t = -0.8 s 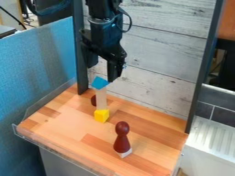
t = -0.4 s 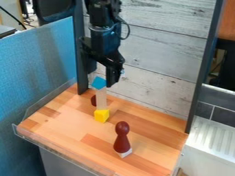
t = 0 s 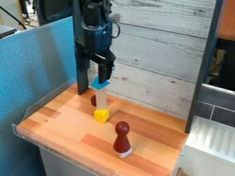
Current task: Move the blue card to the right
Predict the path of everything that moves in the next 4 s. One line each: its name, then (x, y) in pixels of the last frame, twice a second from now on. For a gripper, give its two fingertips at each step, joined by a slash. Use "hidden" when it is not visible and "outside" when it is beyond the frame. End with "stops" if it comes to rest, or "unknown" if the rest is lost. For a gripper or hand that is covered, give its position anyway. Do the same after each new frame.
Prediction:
blue triangular block: (100, 83) (100, 83) (100, 83) (100, 83) (97, 82) (99, 83) (112, 96) (121, 109) (129, 125)
black robot gripper: (82, 71)/(101, 83) (83, 75)/(100, 87) (84, 79)/(99, 91) (87, 79)/(101, 90) (91, 82)/(97, 87) (92, 83)/(99, 90) (104, 95)/(113, 103) (113, 108)/(122, 116) (122, 125)/(131, 133)

